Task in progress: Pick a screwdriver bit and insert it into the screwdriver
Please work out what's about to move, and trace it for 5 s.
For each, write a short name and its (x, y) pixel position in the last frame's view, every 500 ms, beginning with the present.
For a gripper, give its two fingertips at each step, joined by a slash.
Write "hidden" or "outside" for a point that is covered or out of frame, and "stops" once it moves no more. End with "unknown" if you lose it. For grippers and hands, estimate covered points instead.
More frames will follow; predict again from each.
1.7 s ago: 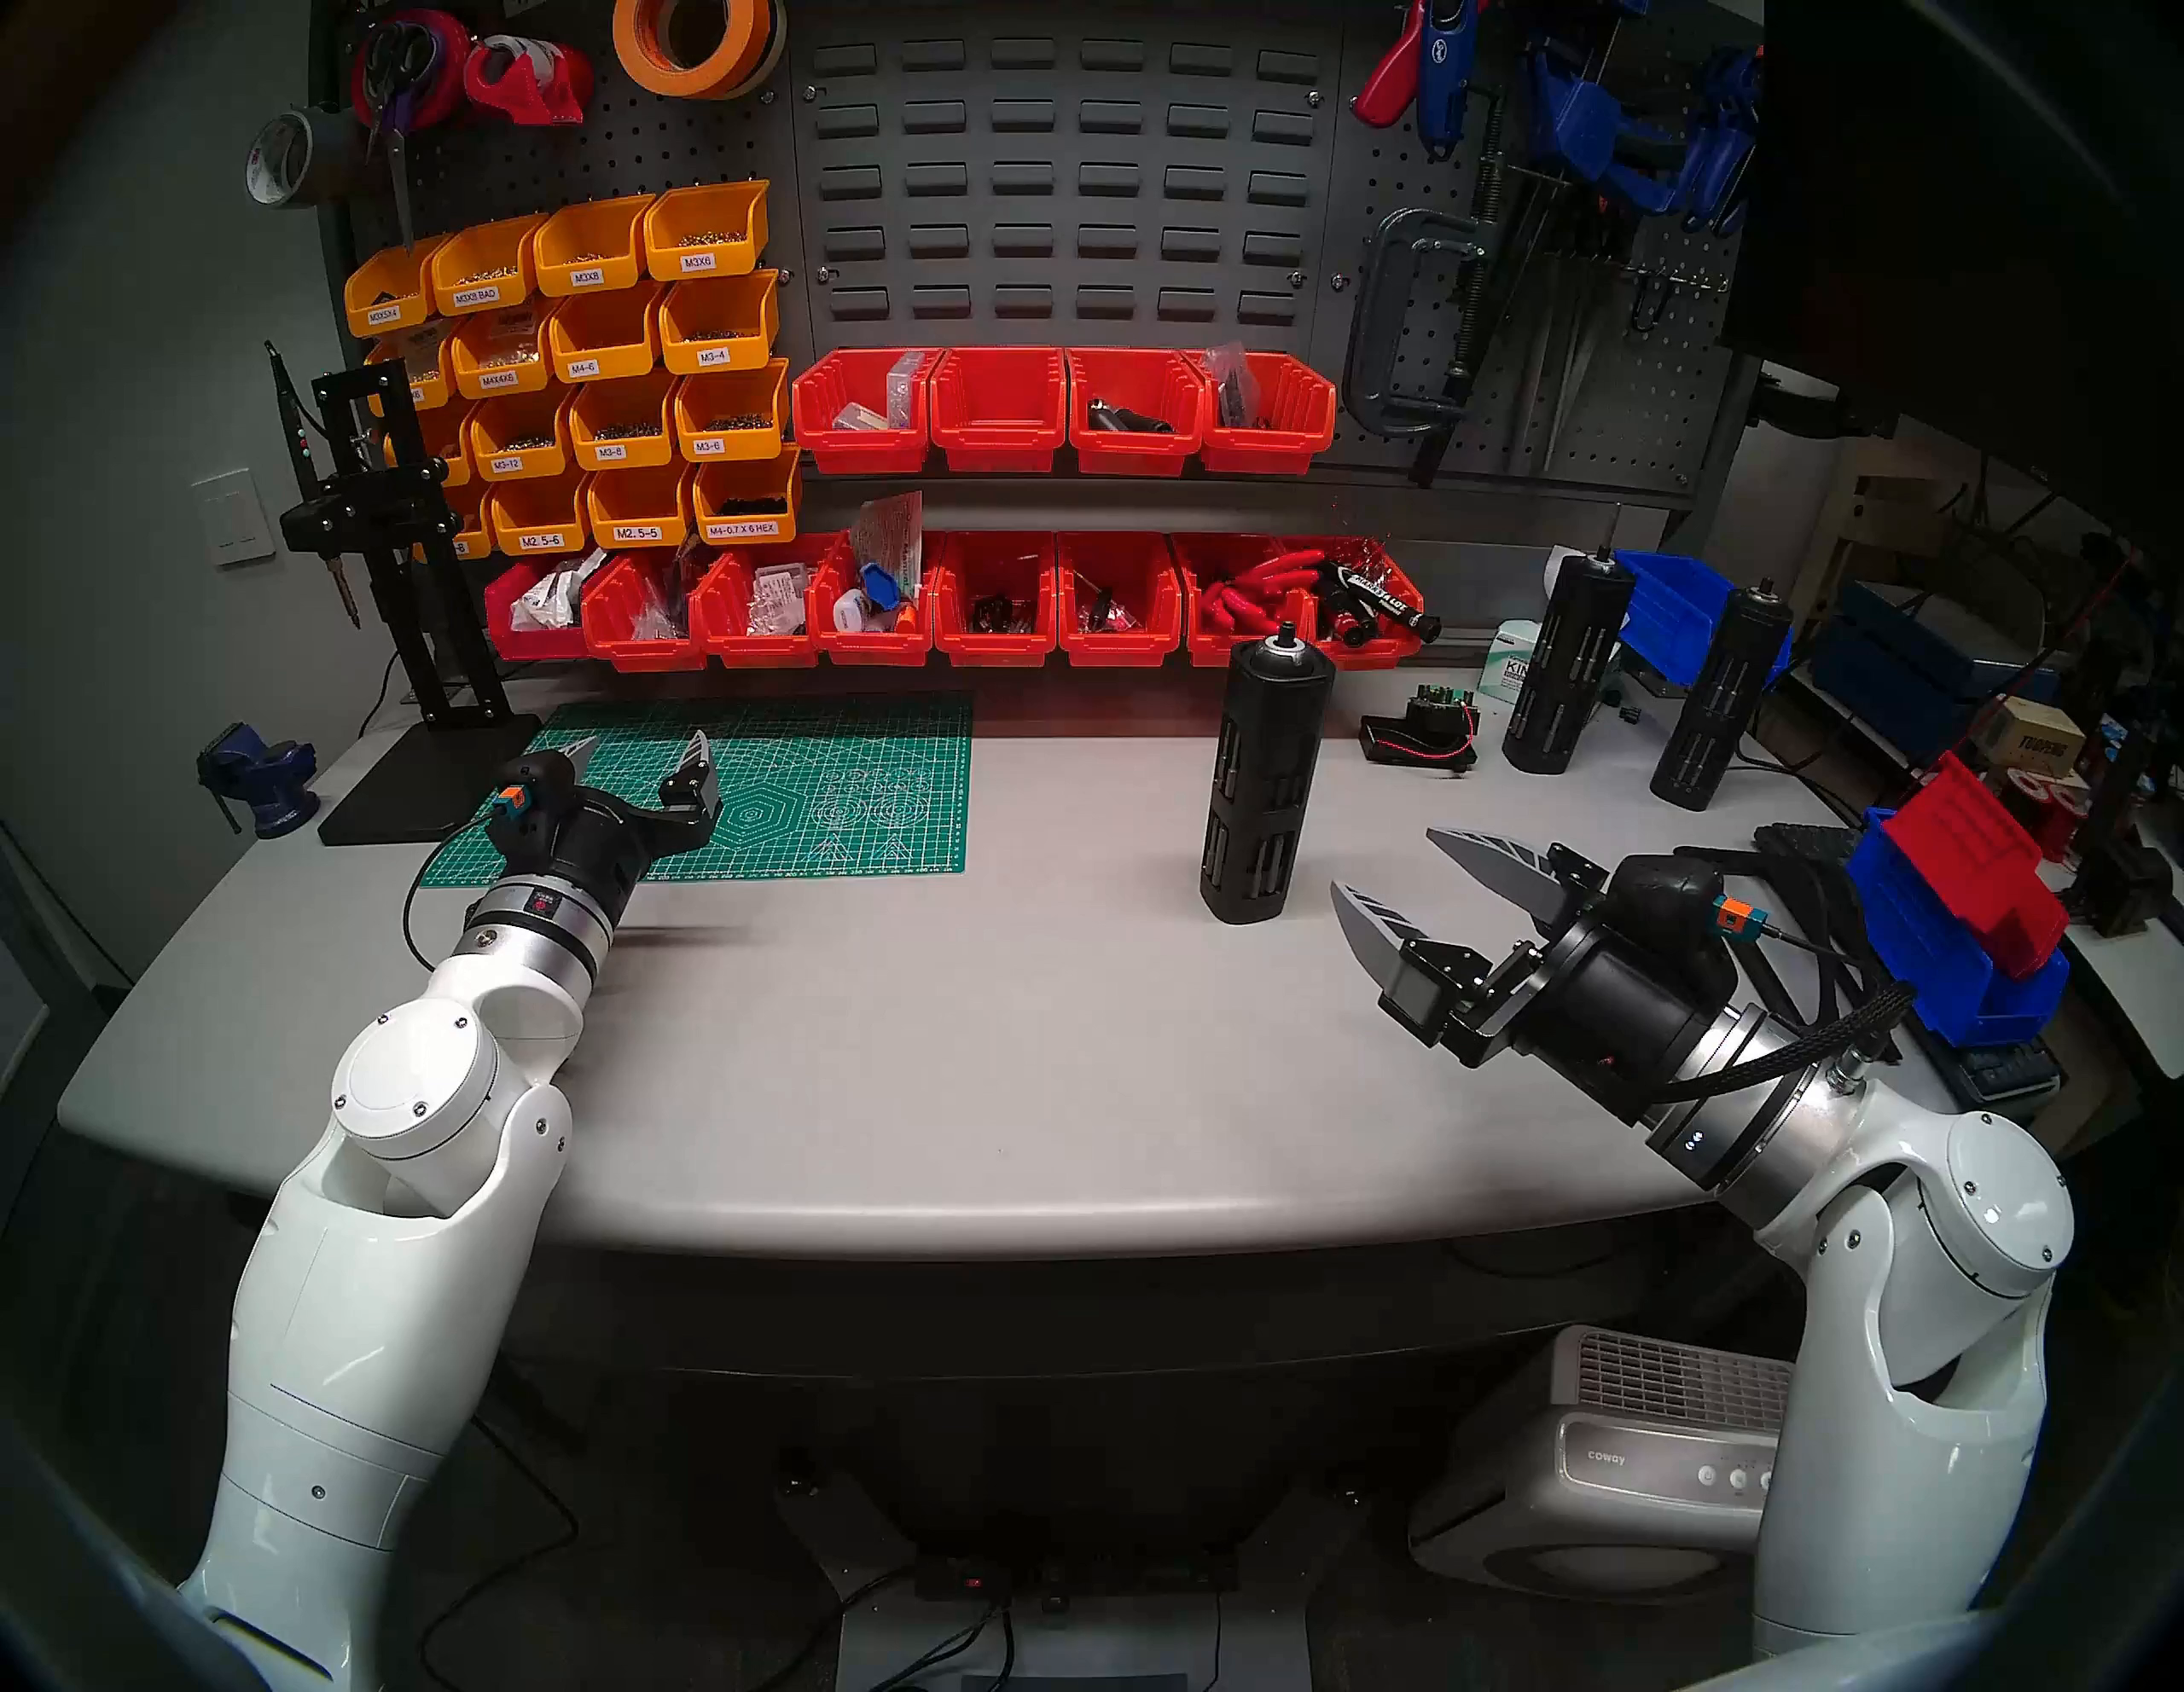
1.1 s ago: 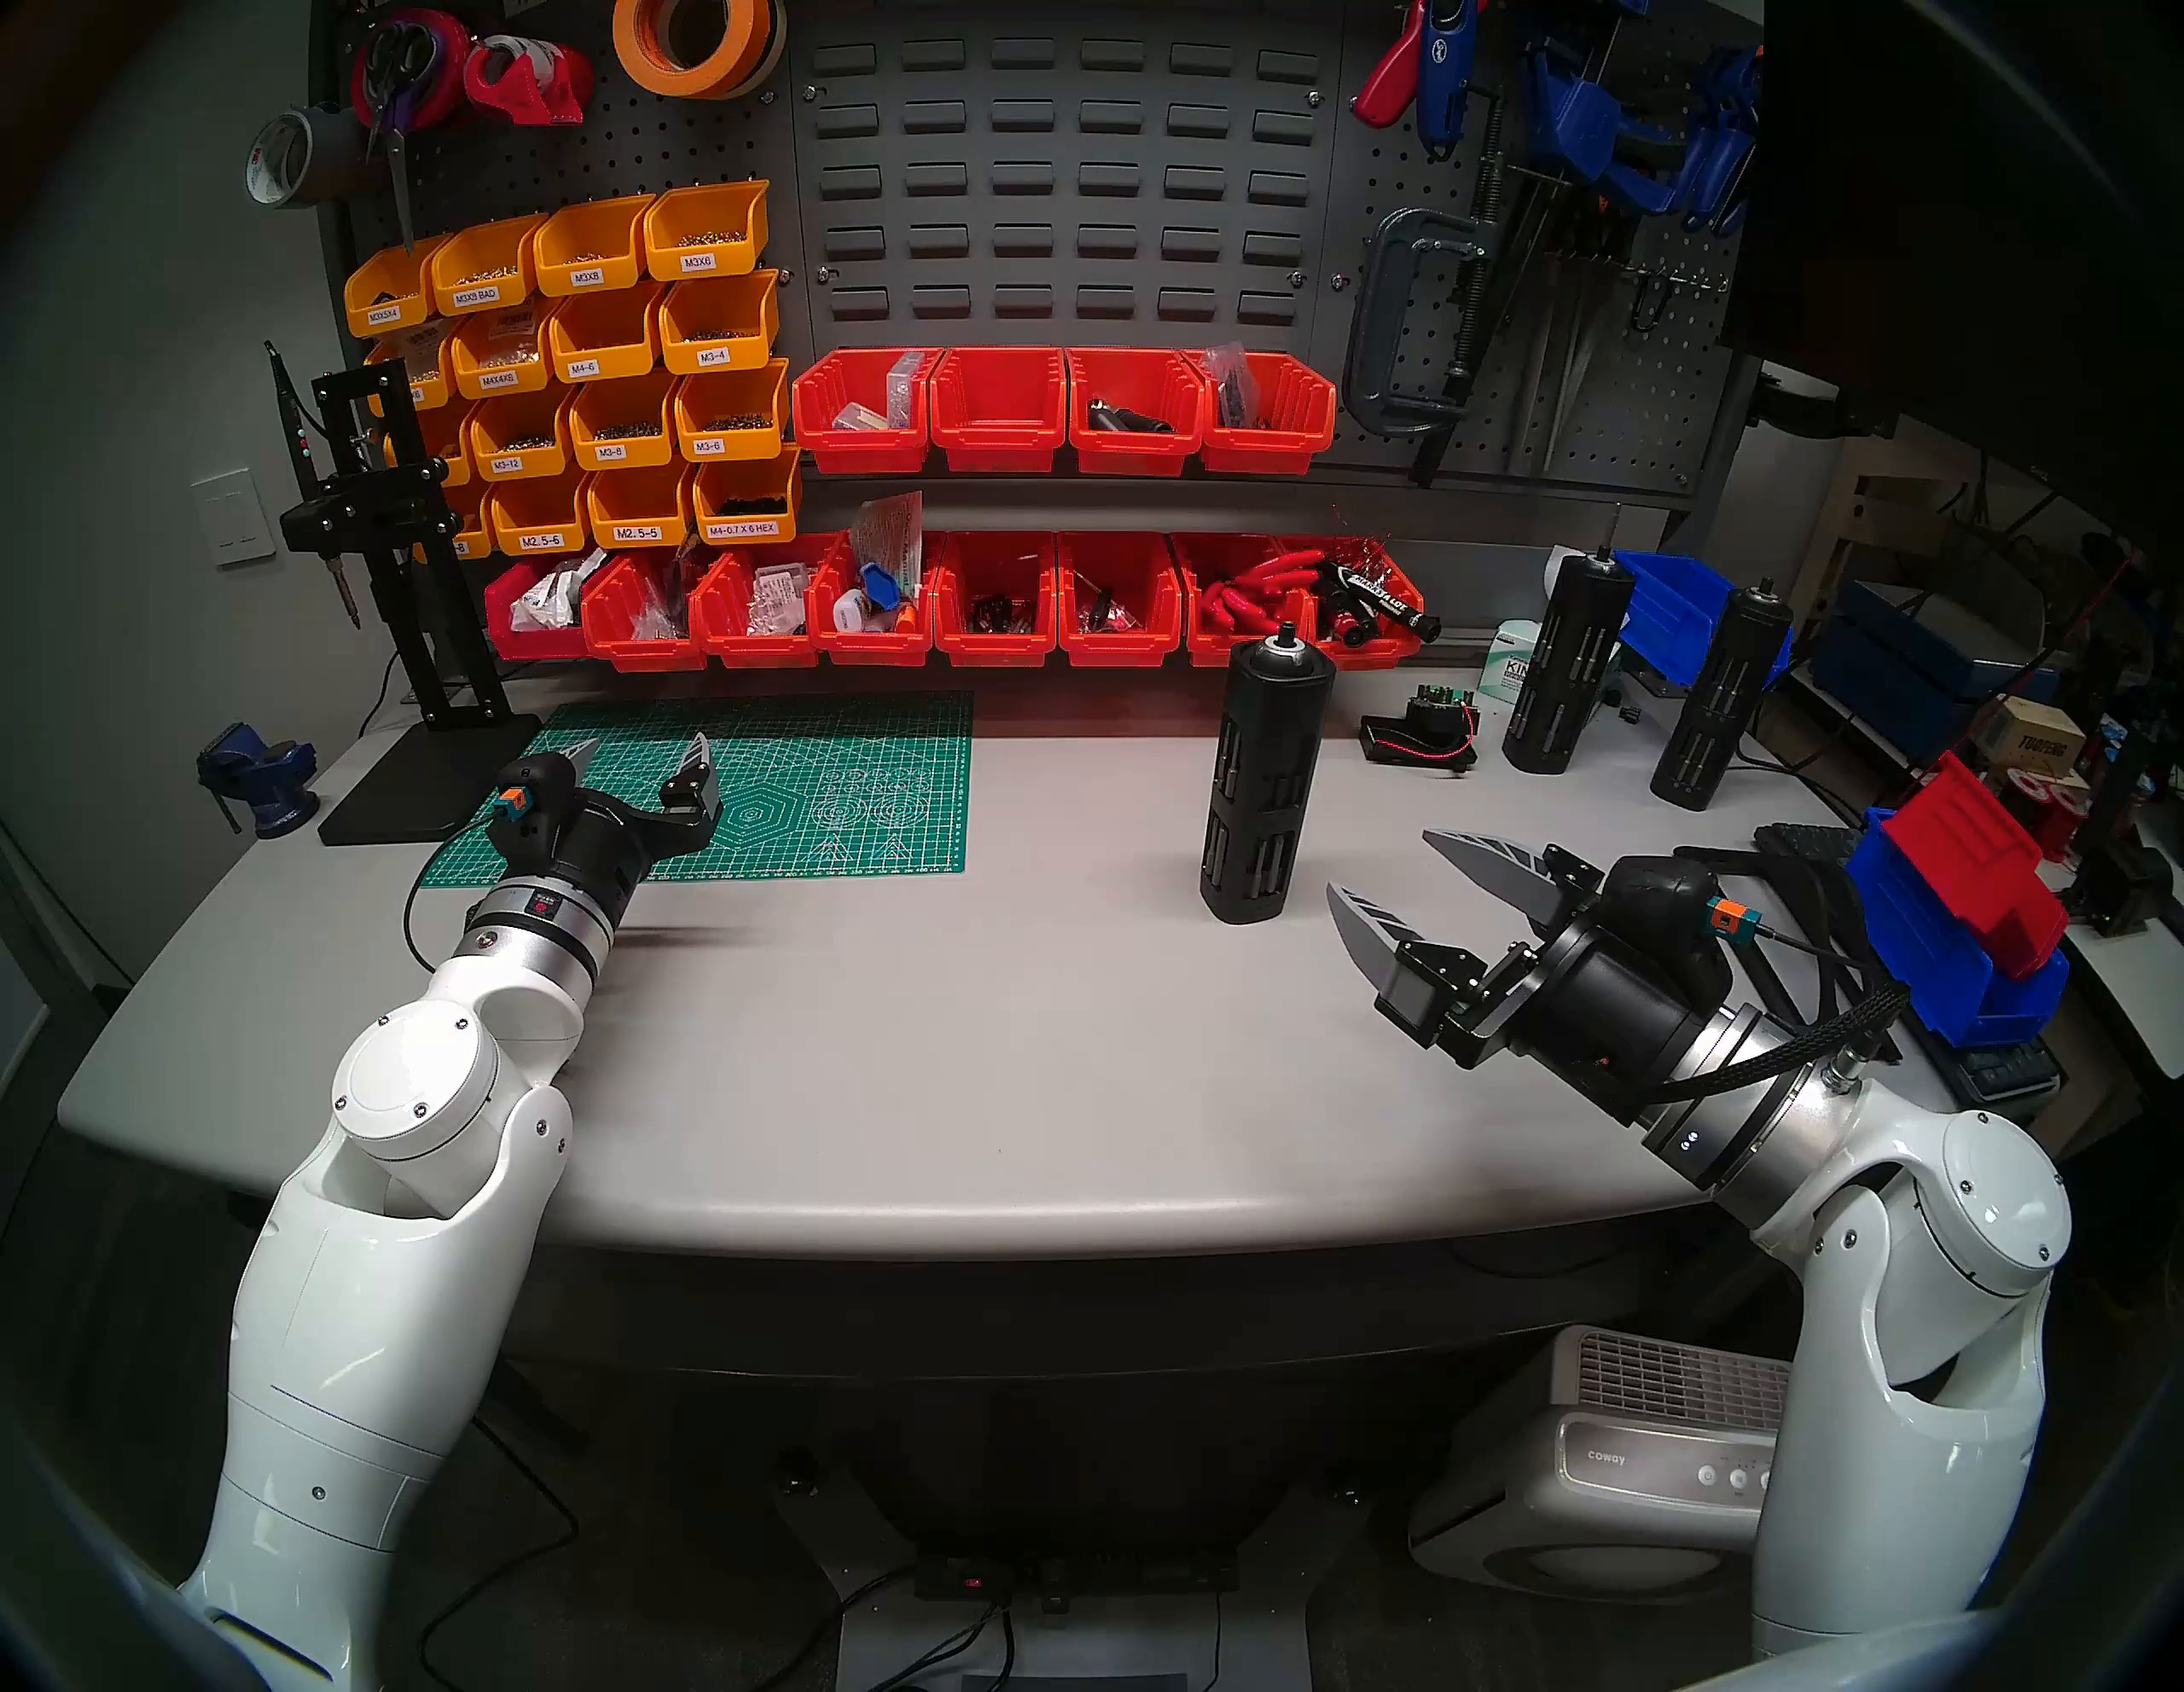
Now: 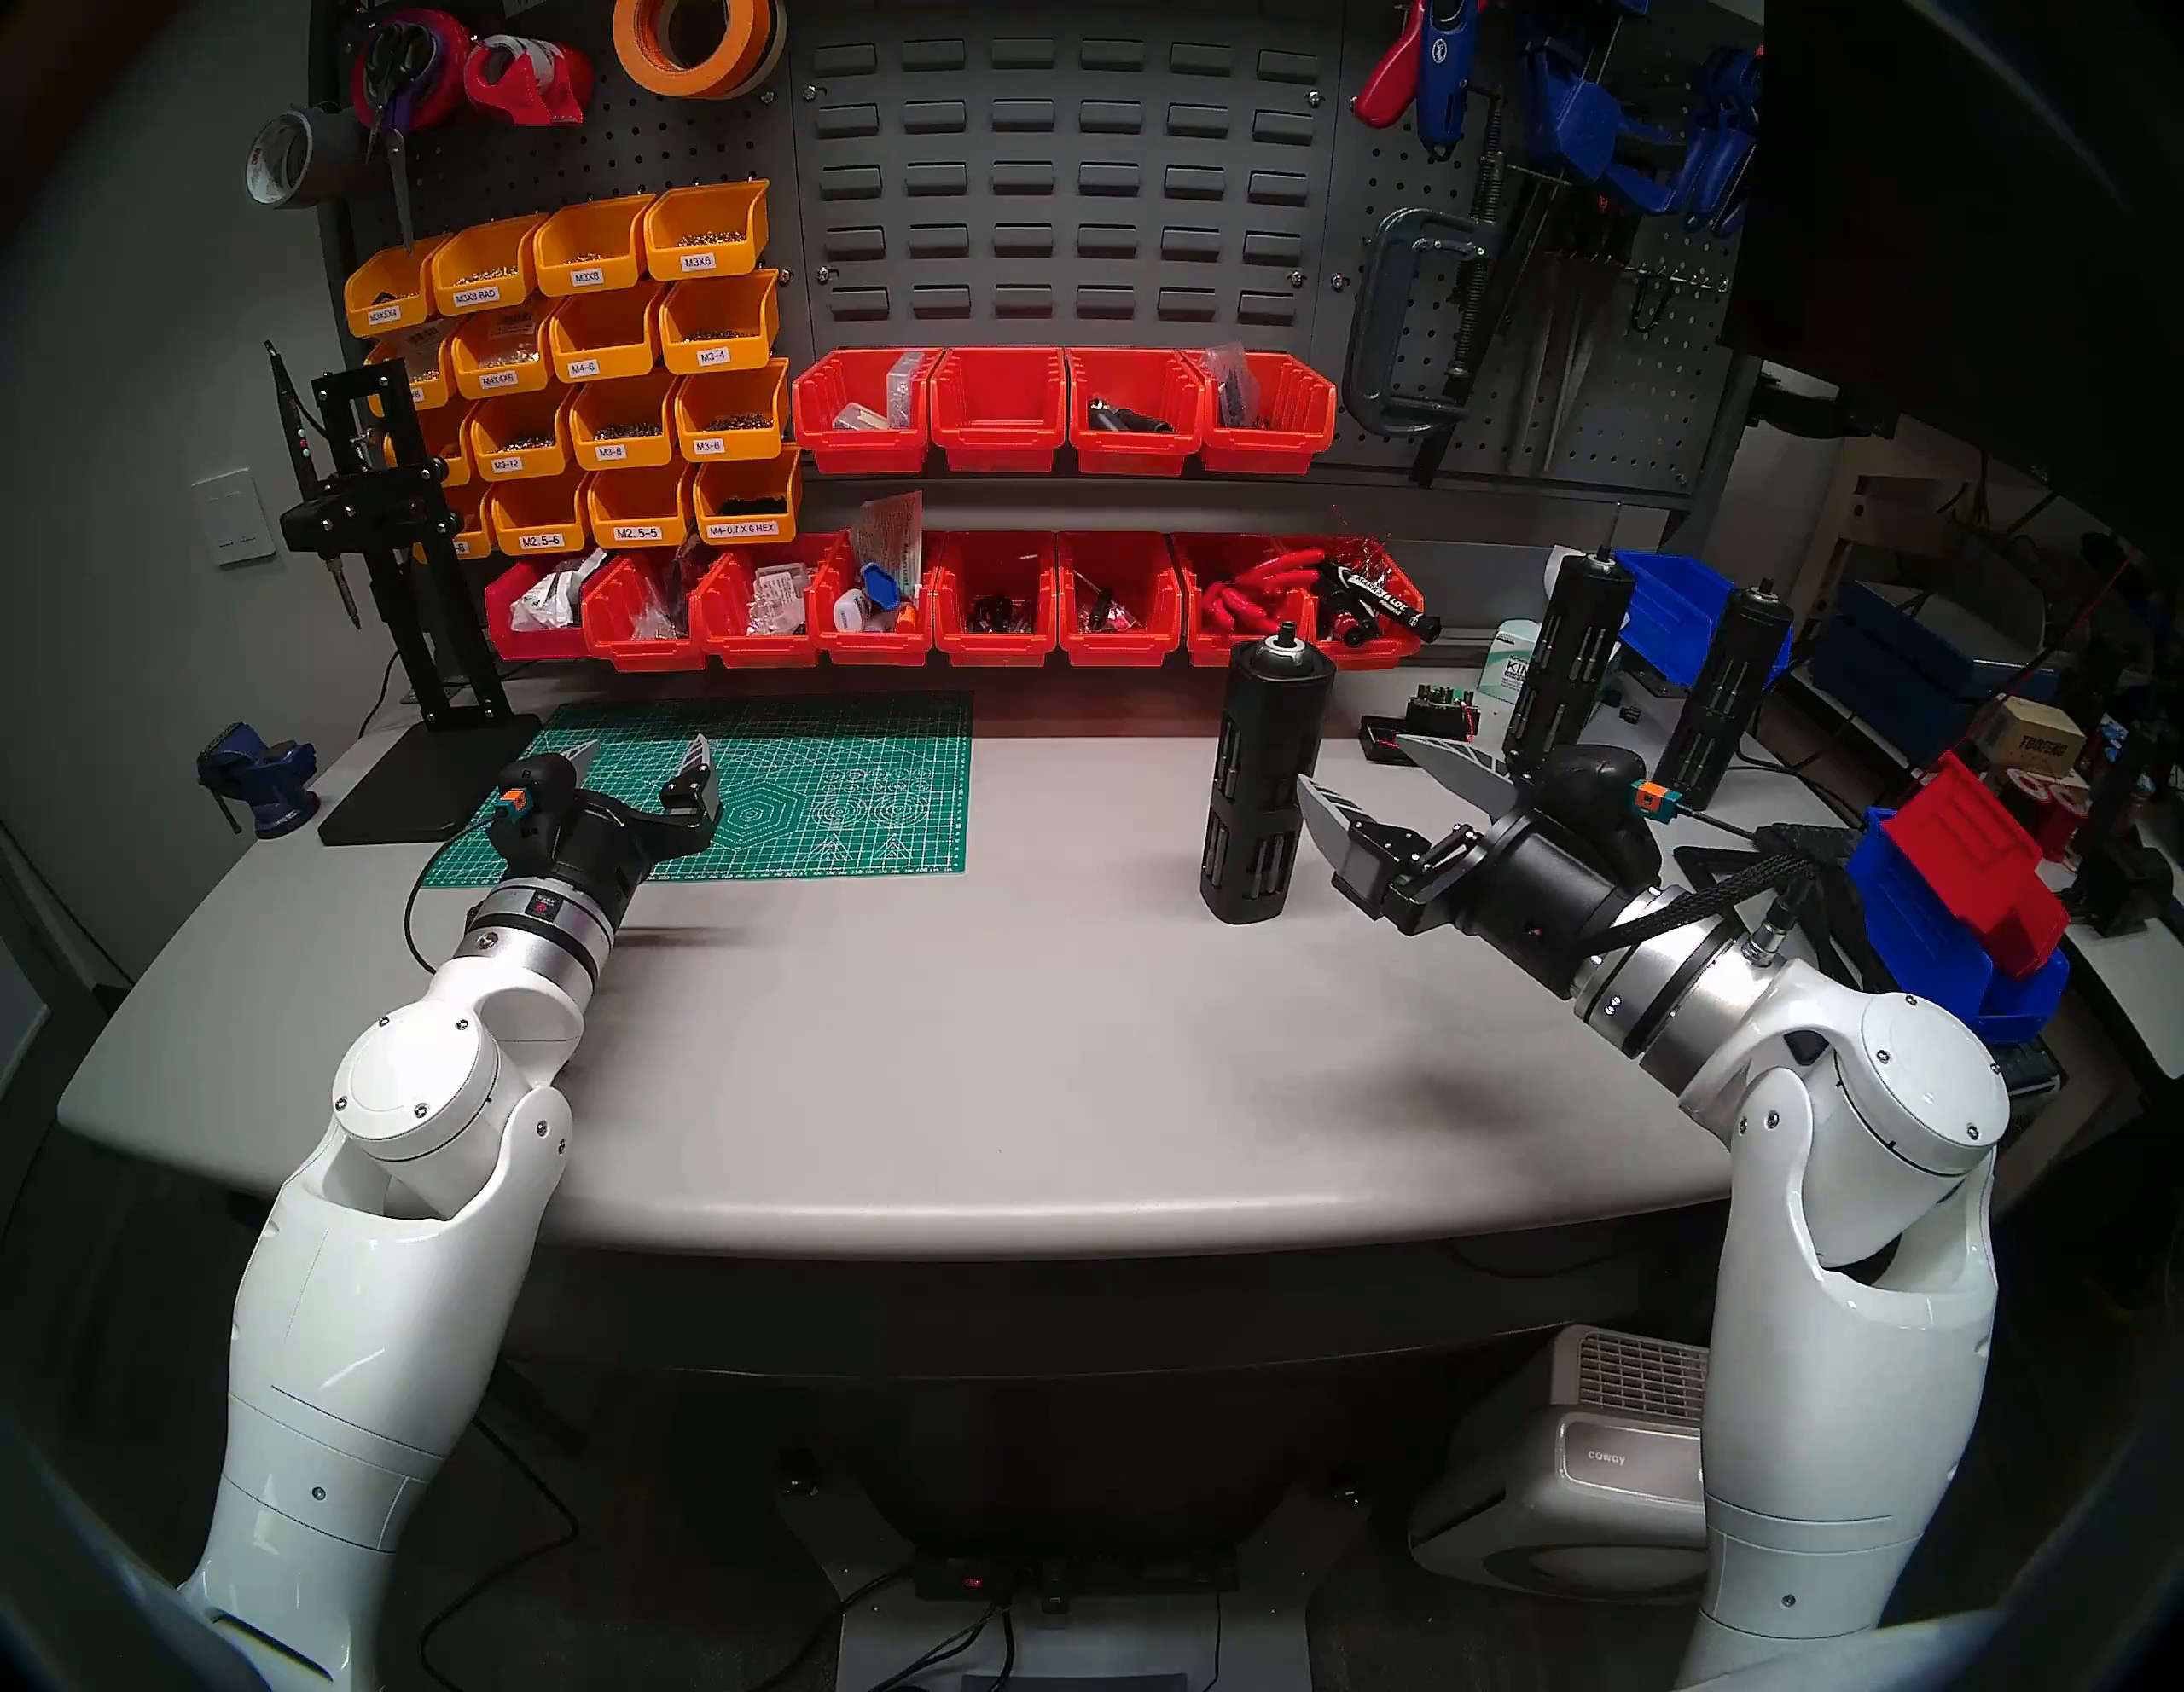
black cylindrical screwdriver: (1263, 778) (1263, 778) (1263, 778) (1263, 777) (1263, 776) (1263, 775) (1230, 781) (1149, 808) (1092, 838) (1065, 853) (1065, 853)
robot's right gripper: (1449, 783)/(1357, 825) (1424, 736)/(1333, 775) (1397, 708)/(1309, 744) (1368, 695)/(1283, 730) (1357, 692)/(1273, 725) (1343, 692)/(1261, 724) (1298, 699)/(1251, 719) (1197, 719)/(1152, 745) (1132, 751)/(1088, 783) (1111, 759)/(1067, 793) (1135, 745)/(1057, 806)

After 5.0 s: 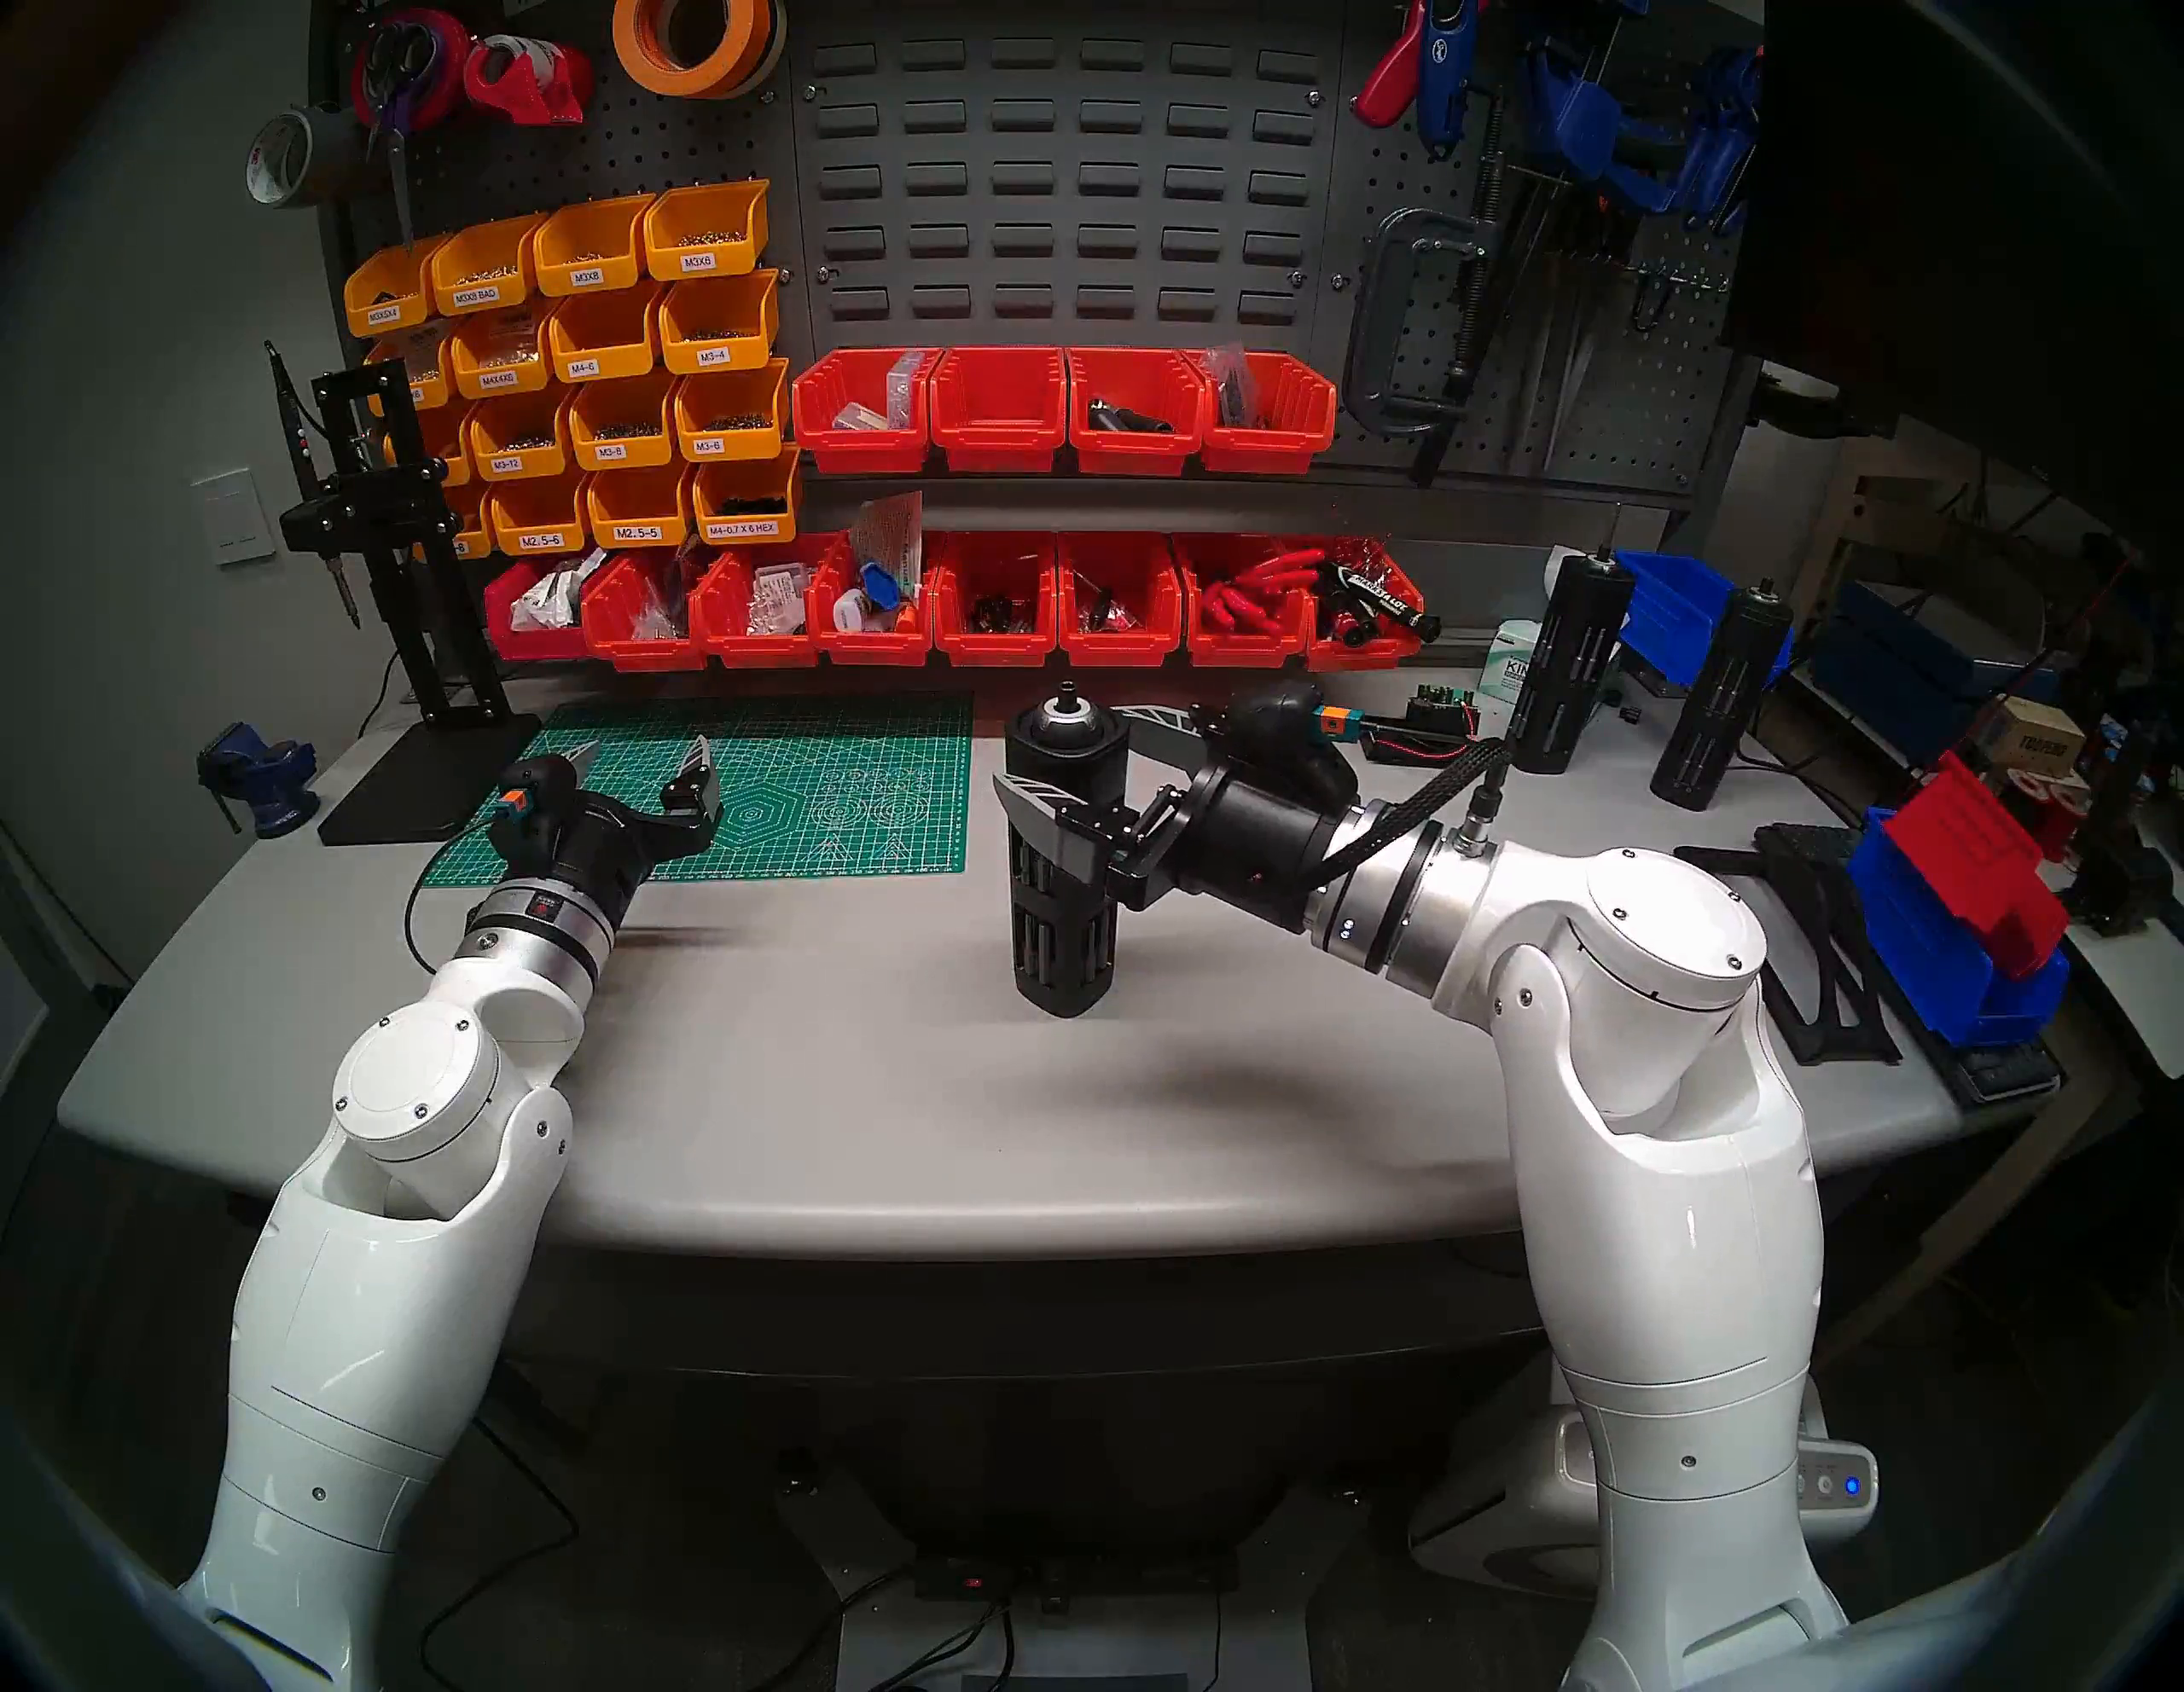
robot's right gripper: (1135, 745)/(1057, 806) (1172, 763)/(1095, 826) (1201, 789)/(1124, 857) (1264, 852)/(1188, 929) (1283, 906)/(1209, 989) (1284, 929)/(1212, 1009) (1267, 950)/(1199, 1024) (1239, 957)/(1210, 989) (1223, 953)/(1198, 980) (1199, 945)/(1174, 971) (1189, 938)/(1165, 964)

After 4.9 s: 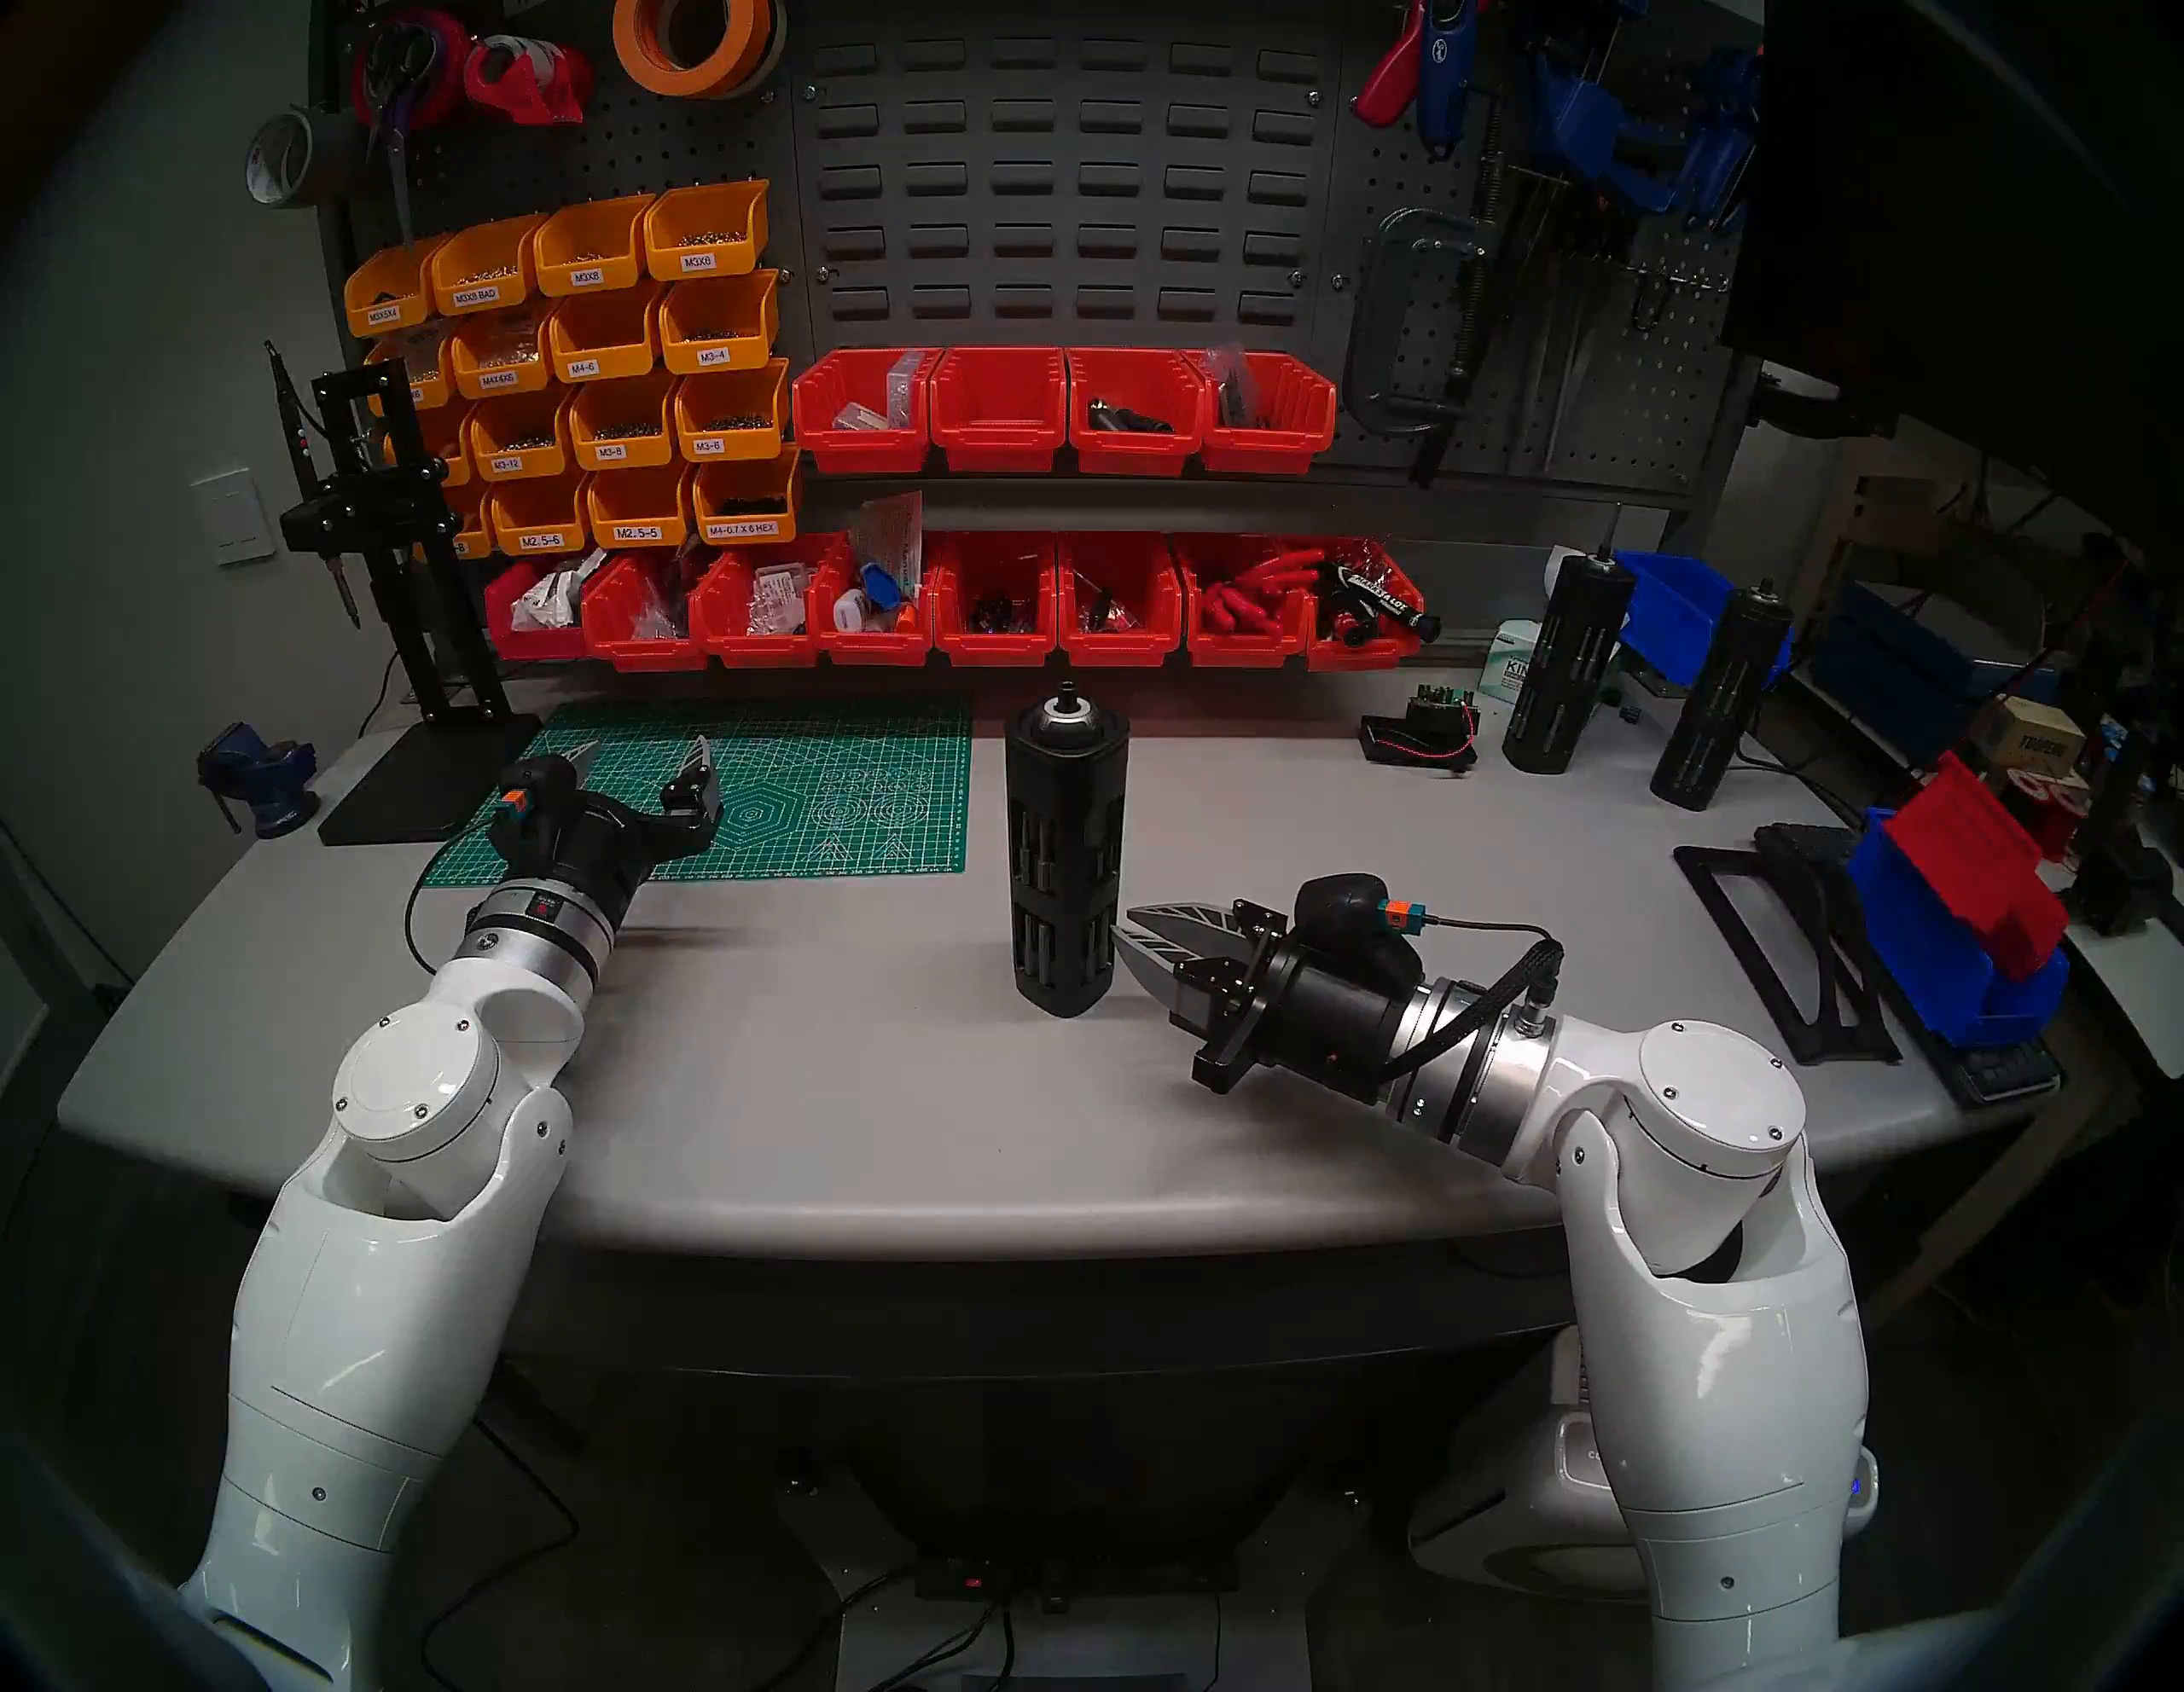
robot's right gripper: (1192, 938)/(1167, 963) (1177, 943)/(1153, 968) (1169, 938)/(1144, 962) (1157, 935)/(1134, 957) (1150, 936)/(1127, 958) (1151, 927)/(1132, 945) (1149, 923)/(1133, 939) (1140, 928)/(1130, 937) (1139, 930)/(1137, 932) (1170, 956)/(1168, 958) (1184, 949)/(1182, 951)

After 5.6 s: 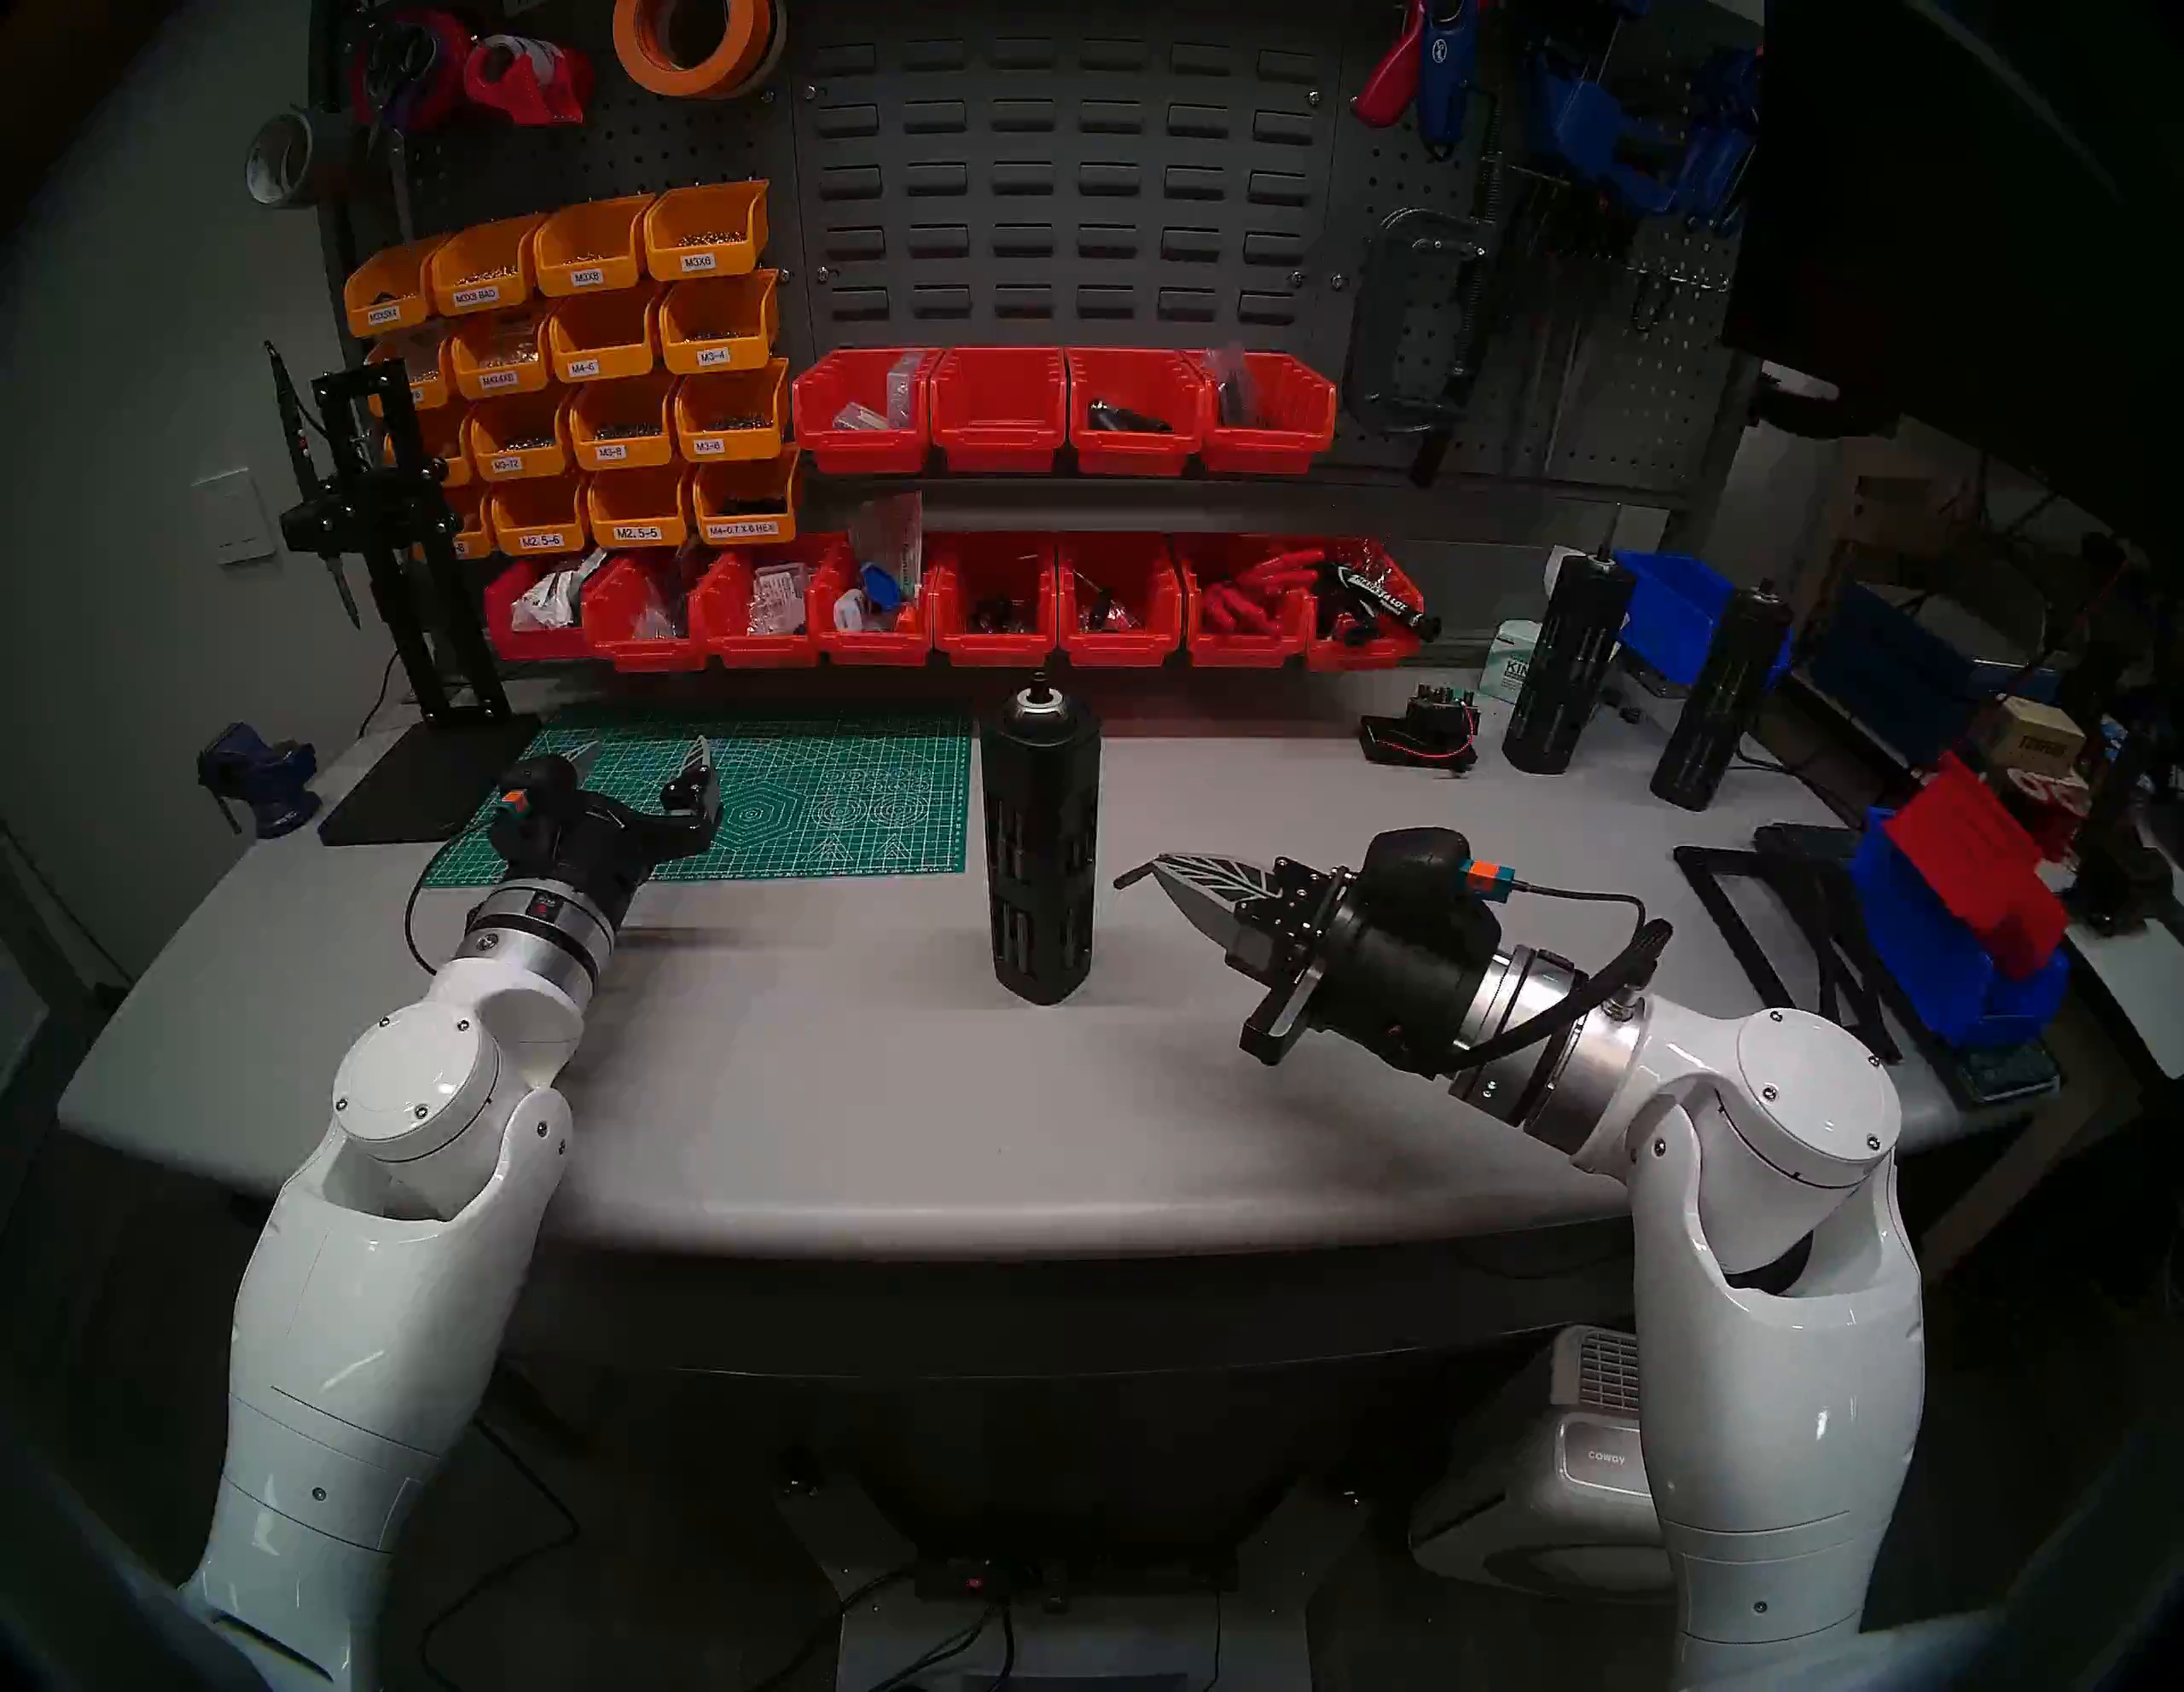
small dark screwdriver bit: (1136, 873) (1186, 805) (1236, 737) (1219, 702) (1186, 676) (1158, 645) (1130, 611) (1115, 570) (1108, 526) (1096, 518) (1080, 536)
robot's right gripper: (1223, 901)/(1220, 903) (1276, 850)/(1274, 853) (1341, 771)/(1340, 774) (1359, 681)/(1358, 683) (1317, 662)/(1316, 664) (1283, 633)/(1282, 635) (1252, 595)/(1251, 597) (1228, 540)/(1228, 543) (1217, 498)/(1215, 499) (1187, 469)/(1186, 470) (1161, 455)/(1160, 457)

